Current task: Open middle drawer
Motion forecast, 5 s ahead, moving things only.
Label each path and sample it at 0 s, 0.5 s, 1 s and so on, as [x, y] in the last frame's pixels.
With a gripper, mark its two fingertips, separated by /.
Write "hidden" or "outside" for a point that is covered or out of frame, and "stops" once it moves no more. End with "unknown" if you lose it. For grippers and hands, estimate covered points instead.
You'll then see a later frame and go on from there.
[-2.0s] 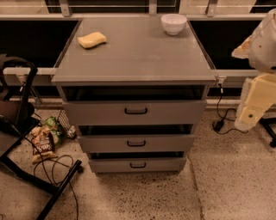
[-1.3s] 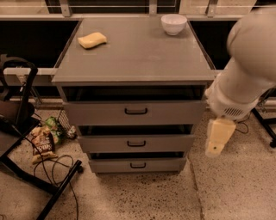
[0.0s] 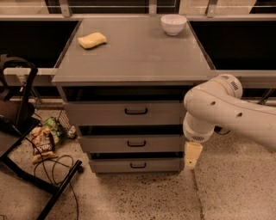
gray drawer with black handle: [136, 139] [136, 139] [136, 139] [136, 139] [136, 139] [136, 140] [136, 144] [136, 147] [136, 148] stops
robot gripper: [190, 167]/[188, 167] [181, 169]/[180, 168] [172, 171]/[172, 169] [168, 168]/[168, 165] [166, 165]/[166, 162] [165, 162]/[165, 159] [167, 158]/[166, 154] [169, 159]/[168, 156] [171, 161]/[169, 158] [172, 163]/[171, 159] [173, 165]/[172, 161]

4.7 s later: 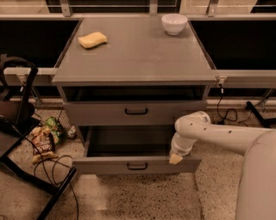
gray drawer with black handle: [137, 150] [137, 150] [137, 150] [137, 151] [136, 152] [136, 153] [136, 156] [137, 160] [137, 160] [137, 162] [138, 163]
robot gripper: [173, 164]/[171, 160] [173, 166]/[172, 162] [174, 169]/[172, 164] [174, 172]/[173, 167] [175, 176]/[174, 172] [176, 181]/[175, 176] [178, 183]/[177, 178] [180, 184]/[179, 179] [180, 185]/[179, 180] [182, 187]/[180, 183] [183, 192]/[182, 187]

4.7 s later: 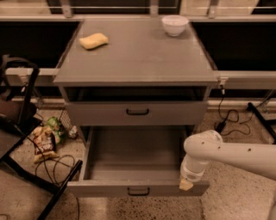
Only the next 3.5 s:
gray drawer with black handle: [138, 162] [137, 164] [138, 167] [137, 169] [138, 172] [138, 175] stops
robot gripper: [183, 189]/[182, 185] [184, 193]/[182, 188] [185, 198]/[183, 193] [186, 203]/[184, 198] [187, 208]/[185, 204] [188, 212]/[186, 207] stops

